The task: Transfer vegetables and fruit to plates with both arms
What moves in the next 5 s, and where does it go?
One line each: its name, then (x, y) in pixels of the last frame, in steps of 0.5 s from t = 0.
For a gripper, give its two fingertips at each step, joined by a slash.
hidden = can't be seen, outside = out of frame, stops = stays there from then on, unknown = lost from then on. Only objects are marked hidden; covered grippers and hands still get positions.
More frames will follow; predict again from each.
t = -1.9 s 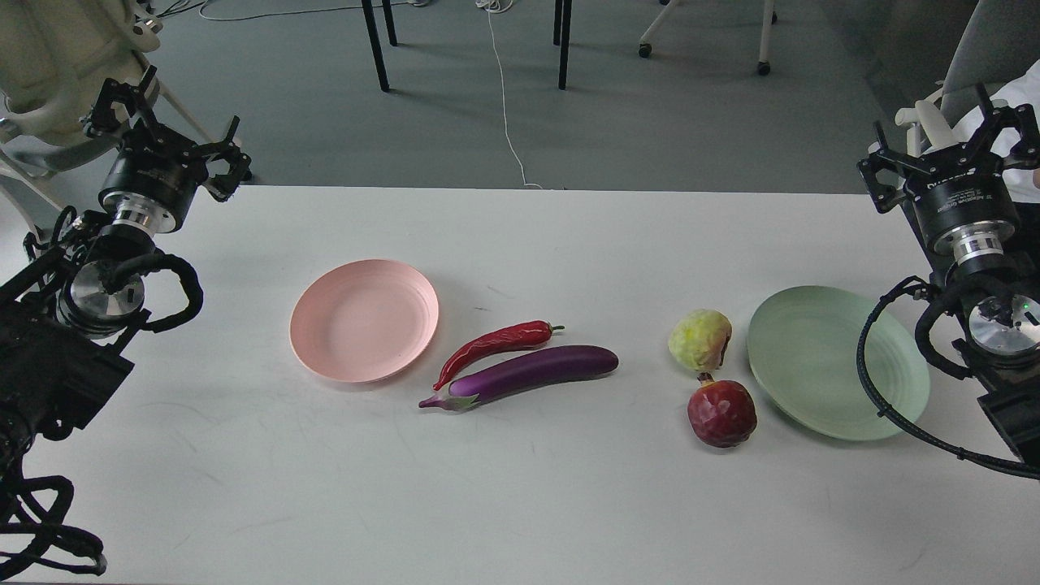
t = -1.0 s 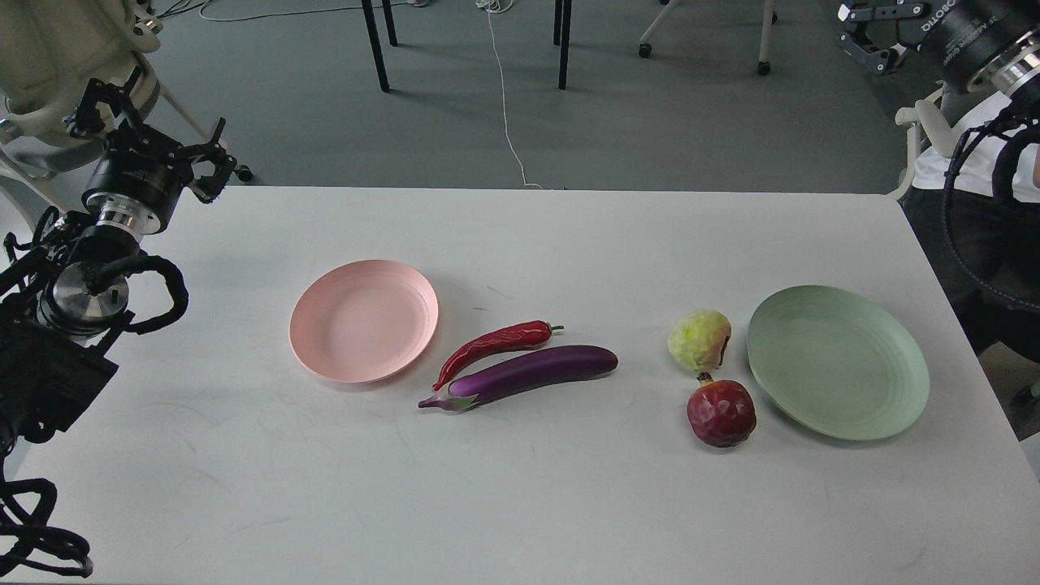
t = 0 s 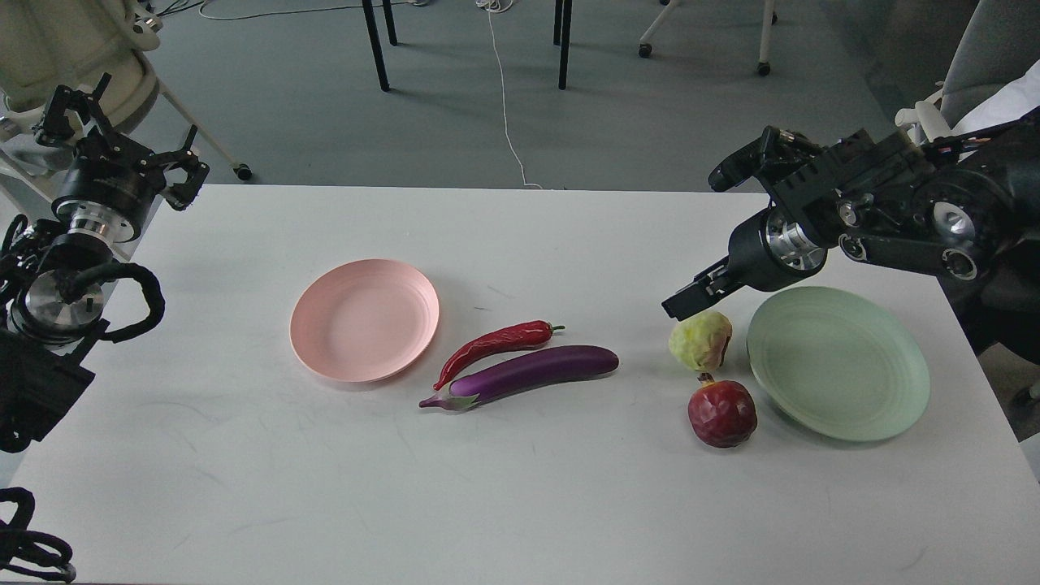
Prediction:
yellow-green fruit: (700, 341) (700, 341) (704, 351) (698, 355) (764, 330) (855, 333) (863, 355) (856, 361) stops
robot's left gripper: (110, 81)/(190, 126) (104, 86)/(184, 132) (90, 90)/(171, 136) (88, 94)/(169, 140) (90, 96)/(171, 141) (94, 96)/(174, 141) (94, 96)/(174, 142) (95, 97)/(175, 143) (87, 94)/(168, 140) (86, 96)/(166, 141) (74, 100)/(155, 145)
robot's right gripper: (667, 313)/(715, 282) (660, 343)/(706, 313) (669, 352)/(711, 318) (668, 365)/(702, 338) (703, 313)/(734, 293) (827, 332)/(864, 318) (827, 356)/(881, 335) (805, 299)/(862, 280) (691, 372)/(730, 333) (689, 426)/(723, 384) (691, 425)/(713, 398)

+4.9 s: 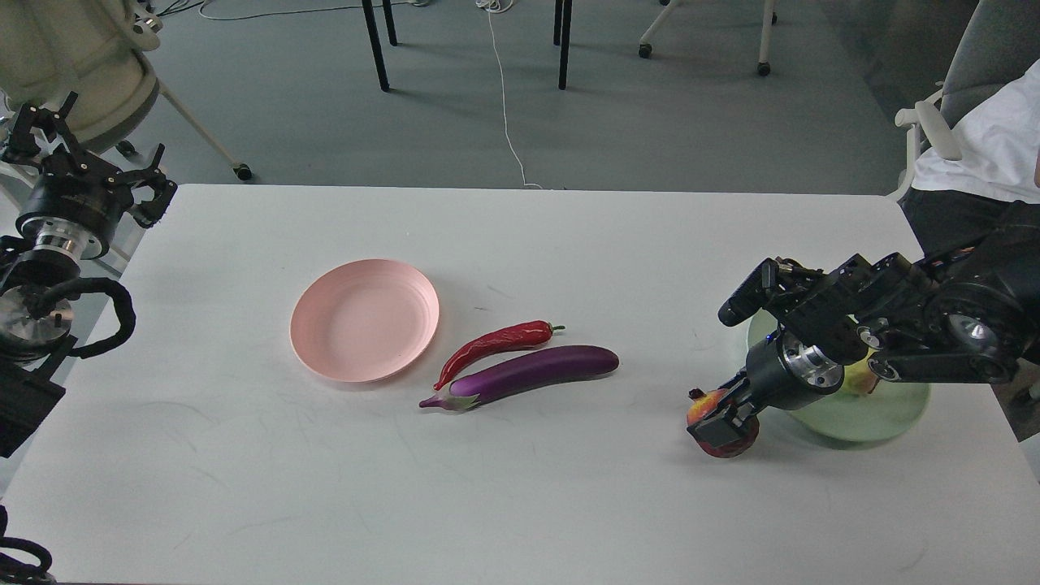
red pomegranate: (723, 422) (783, 321) (792, 347) (789, 356) stops
robot's left gripper: (75, 99)/(157, 145) (75, 100)/(156, 146) (80, 104)/(160, 149) (82, 100)/(162, 146) (96, 90)/(174, 139) (132, 60)/(202, 118) (339, 70)/(356, 139) (532, 256)/(491, 252) (564, 394)/(538, 349) (543, 396)/(522, 359) (537, 386)/(529, 371)
robot's right gripper: (693, 433)/(715, 405) (755, 324)/(786, 304) (777, 358)/(815, 342) (776, 356)/(825, 336) (739, 169)/(782, 189) outside/(769, 55) (920, 51)/(847, 115) (943, 140)/(860, 188) (955, 142)/(870, 189) (959, 151)/(874, 196) (964, 147)/(877, 192)

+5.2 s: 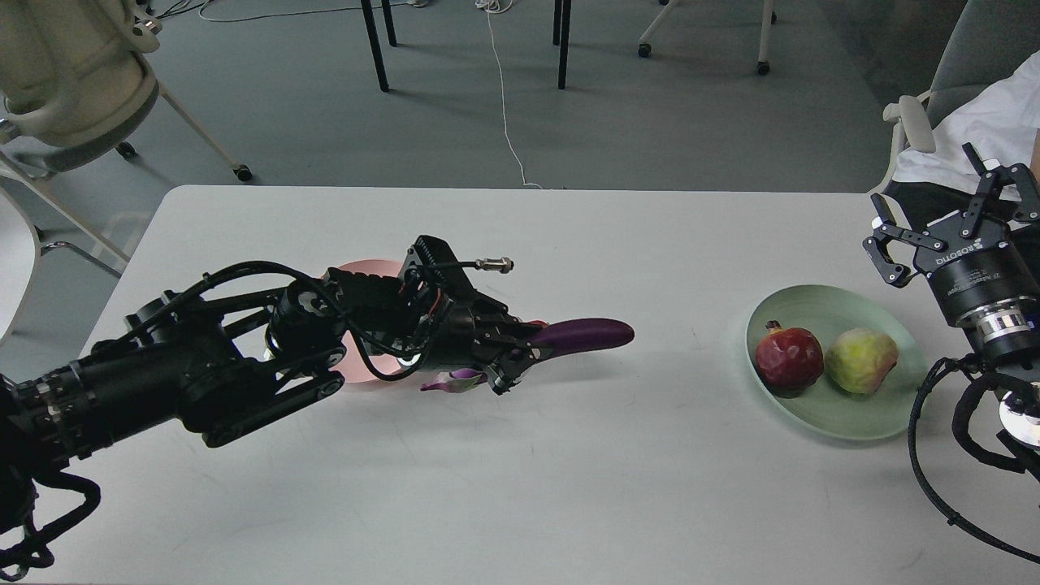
purple eggplant: (535, 348) (361, 278) (347, 300) stops
red chili pepper: (496, 345) (496, 345) (496, 345) (496, 345) (496, 345) (496, 345) (502, 352) (480, 275) (402, 309) (389, 317) (385, 318)
robot's left gripper: (546, 361)/(537, 346) (379, 272)/(366, 264) (374, 309)/(340, 289) (394, 255)/(351, 239) (564, 323)/(532, 282) (527, 361)/(508, 325) (511, 357)/(506, 349) (489, 278)/(483, 270) (407, 325)/(399, 312) (409, 318)/(377, 275) (407, 67)/(370, 94)
robot's right gripper: (967, 146)/(880, 191) (966, 142)/(879, 188) (964, 142)/(878, 188) (966, 144)/(880, 190) (1015, 145)/(923, 188) (1026, 144)/(931, 186) (1023, 143)/(929, 185) (1035, 140)/(939, 182) (1031, 152)/(936, 193) (1037, 148)/(941, 189) outside/(972, 137)

